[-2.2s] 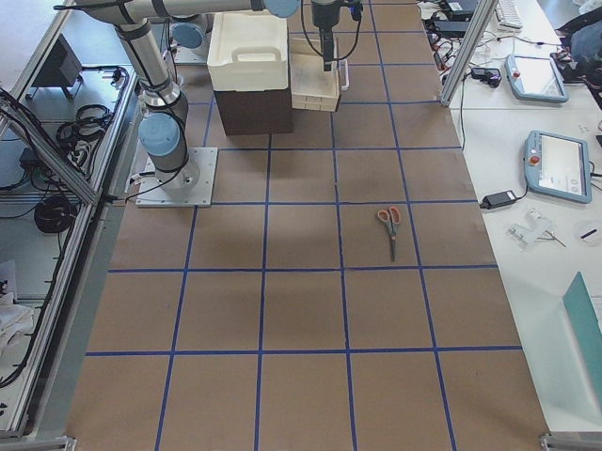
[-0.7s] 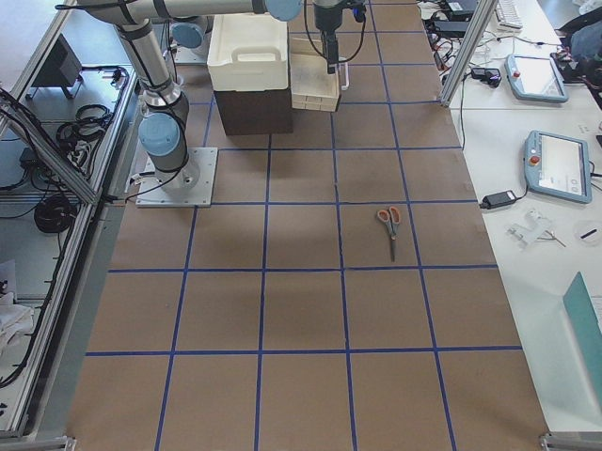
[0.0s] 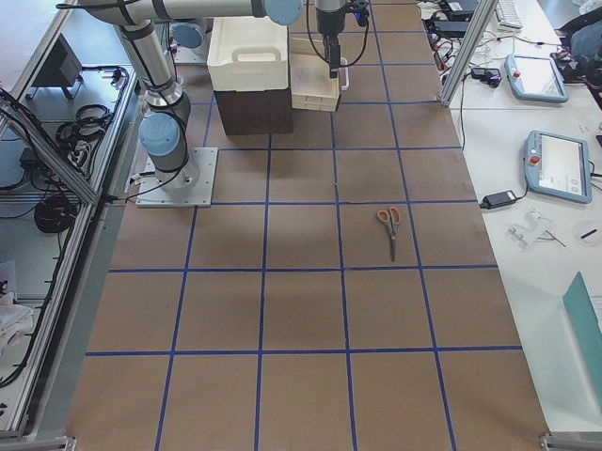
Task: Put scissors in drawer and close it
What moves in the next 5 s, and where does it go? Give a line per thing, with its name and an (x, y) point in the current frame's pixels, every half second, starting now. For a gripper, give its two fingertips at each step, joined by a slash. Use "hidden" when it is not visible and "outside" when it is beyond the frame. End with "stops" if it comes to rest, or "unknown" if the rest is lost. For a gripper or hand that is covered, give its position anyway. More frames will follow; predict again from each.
robot's right gripper: (329, 60)/(333, 77) (329, 60)/(334, 77) (331, 72)/(340, 89) (334, 112)/(353, 131) (334, 147)/(360, 163) (347, 179)/(374, 190) (365, 205)/(394, 208) (367, 215)/(395, 216) (372, 221)/(400, 220) (374, 226)/(401, 226) (373, 229)/(399, 229)

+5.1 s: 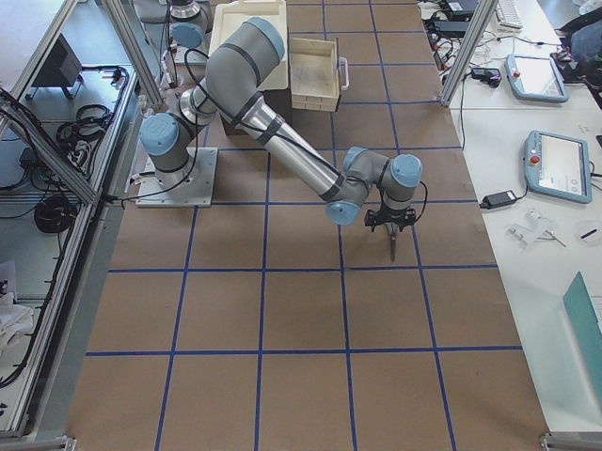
orange-handled scissors: (391, 228) (391, 228) (391, 227) (392, 210) (383, 170) (359, 117) (338, 81) (323, 66) (319, 66) (319, 68) (319, 71)
robot's right gripper: (373, 229)/(399, 229) (374, 231)/(399, 231) (381, 232)/(391, 232) (389, 213)/(393, 212) (381, 164)/(385, 164) (357, 111)/(361, 112) (340, 77)/(343, 79) (326, 66)/(329, 67) (315, 63)/(319, 64) (315, 69)/(318, 69) (318, 72)/(321, 73)

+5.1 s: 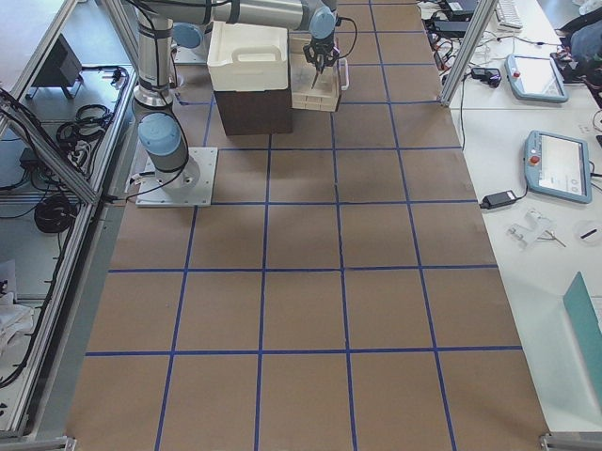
robot's left gripper: outside outside outside outside outside outside outside outside outside outside outside/(353, 1)
robot's right gripper: (318, 72)/(321, 73) (315, 65)/(331, 68) (321, 54)/(342, 60) (340, 60)/(359, 68) (344, 74)/(354, 88) (334, 66)/(338, 84) (334, 63)/(333, 81) (326, 61)/(325, 79) stops

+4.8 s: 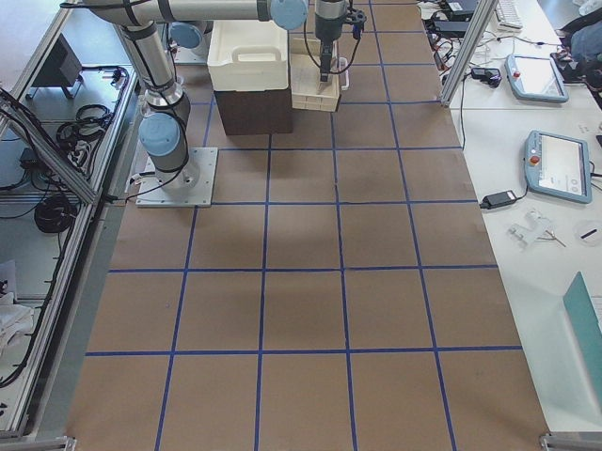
robot's left gripper: outside outside/(369, 13) (376, 34)/(376, 48) (366, 53)/(365, 67) (362, 57)/(358, 70) (362, 59)/(358, 72) (362, 61)/(359, 73) (358, 62)/(355, 74) (353, 60)/(350, 72) (349, 58)/(346, 69) (344, 54)/(341, 65)

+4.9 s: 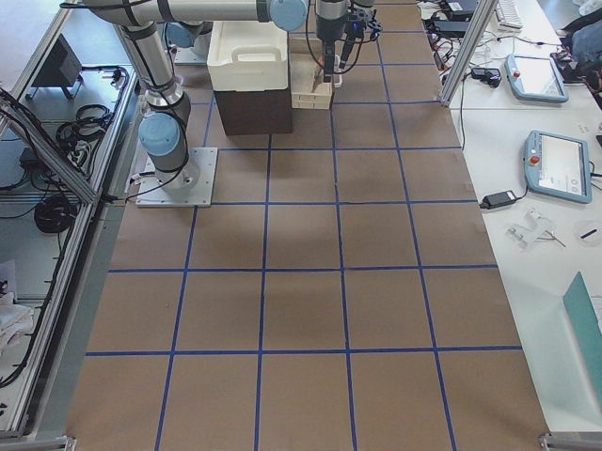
orange-handled scissors: (319, 73) (319, 73) (319, 73) (319, 73) (318, 73) (312, 72) (306, 70) hidden hidden hidden hidden
wooden drawer with white handle: (309, 72) (309, 72) (309, 72) (309, 72) (308, 72) (302, 71) (296, 70) (289, 70) (281, 70) (274, 70) (273, 70)
robot's left gripper: (345, 54)/(341, 66) (347, 53)/(344, 64) (354, 60)/(353, 71) (351, 63)/(350, 75) (345, 60)/(343, 71) (339, 58)/(337, 70) (332, 56)/(329, 67) (323, 53)/(320, 65) (316, 52)/(313, 64) (311, 51)/(308, 63) (309, 53)/(306, 64)

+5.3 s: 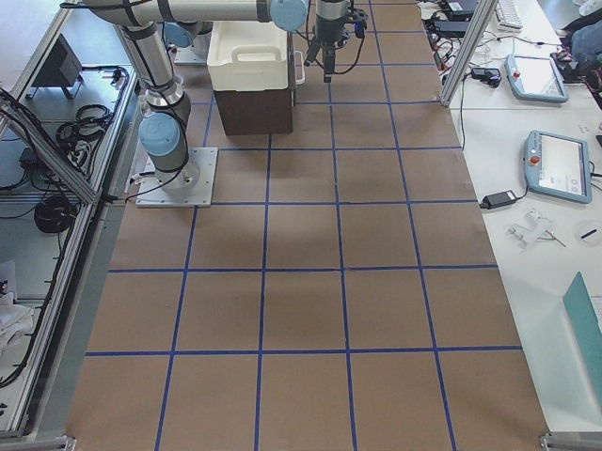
robot's left gripper: (308, 53)/(305, 64) (307, 53)/(304, 65) (307, 53)/(304, 65) (313, 47)/(310, 59) (327, 10)/(326, 22) outside outside outside outside stops

